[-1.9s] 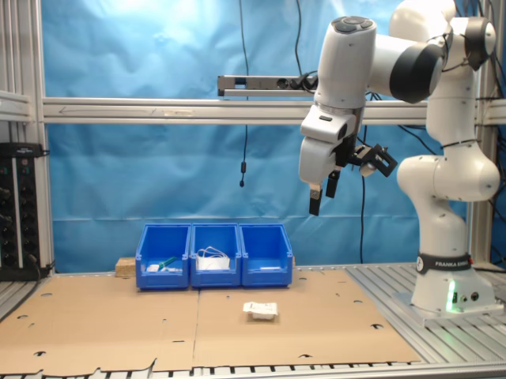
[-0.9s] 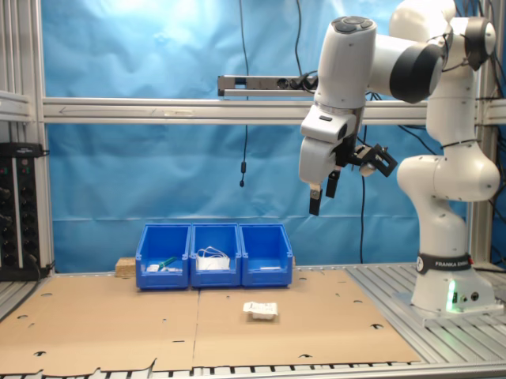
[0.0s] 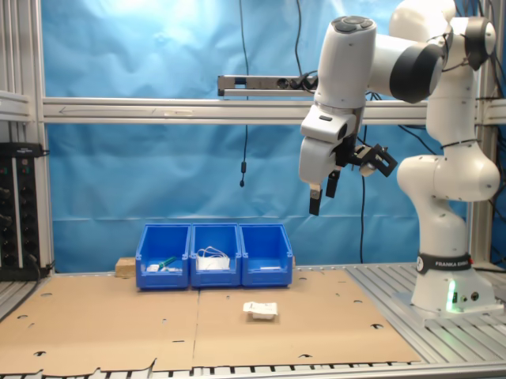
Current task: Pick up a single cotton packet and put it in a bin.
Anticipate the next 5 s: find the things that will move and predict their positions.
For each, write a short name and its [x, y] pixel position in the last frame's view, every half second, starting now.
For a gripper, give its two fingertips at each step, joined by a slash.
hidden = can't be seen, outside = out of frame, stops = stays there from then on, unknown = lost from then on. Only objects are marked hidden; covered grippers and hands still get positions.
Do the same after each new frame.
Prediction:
gripper: [313, 213]/[329, 197] [313, 213]/[329, 197] [313, 213]/[329, 197] [310, 213]/[326, 197] [309, 216]/[325, 199] [309, 229]/[326, 211] [306, 243]/[324, 225] [296, 253]/[315, 235] [289, 277]/[309, 258] [283, 286]/[303, 267] [263, 276]/[283, 260]

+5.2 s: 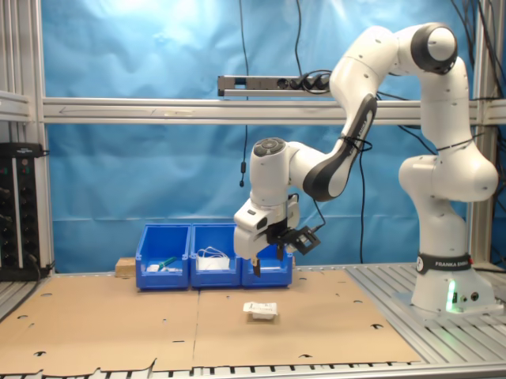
gripper: [257, 275]/[279, 260] [251, 286]/[272, 271] [245, 294]/[265, 278] [245, 298]/[265, 281] [244, 298]/[264, 282] [244, 301]/[264, 285] [245, 309]/[265, 294] [253, 319]/[273, 303] [254, 322]/[273, 306] stops

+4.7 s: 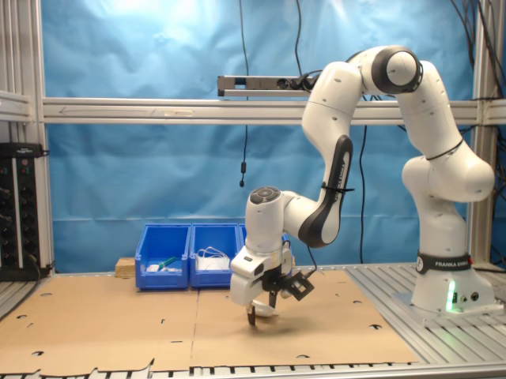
white cotton packet: [261, 309] [259, 309] [259, 309] [259, 309] [259, 309] [259, 309] [258, 309] [257, 309] [256, 306] [257, 305] [257, 283]
gripper: [252, 323]/[271, 307] [250, 322]/[270, 307] [249, 322]/[268, 307] [249, 322]/[268, 307] [249, 322]/[268, 307] [249, 322]/[268, 307] [249, 322]/[268, 307] [248, 322]/[267, 308] [255, 317]/[260, 313] [256, 315]/[258, 313] [262, 300]/[265, 298]

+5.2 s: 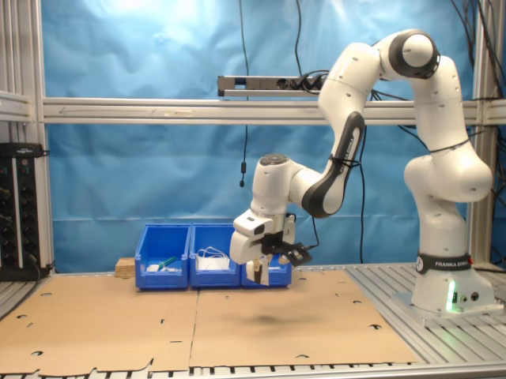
white cotton packet: [258, 272] [256, 248] [255, 225] [256, 208] [259, 206] [260, 206] [260, 206] [260, 206] [260, 206] [263, 257] [258, 264]
gripper: [257, 281]/[260, 280] [248, 250]/[251, 249] [246, 228]/[249, 228] [256, 219]/[259, 219] [259, 217]/[262, 216] [259, 216]/[263, 216] [259, 216]/[263, 216] [259, 216]/[263, 216] [259, 216]/[263, 216] [256, 217]/[266, 216] [250, 217]/[272, 216]

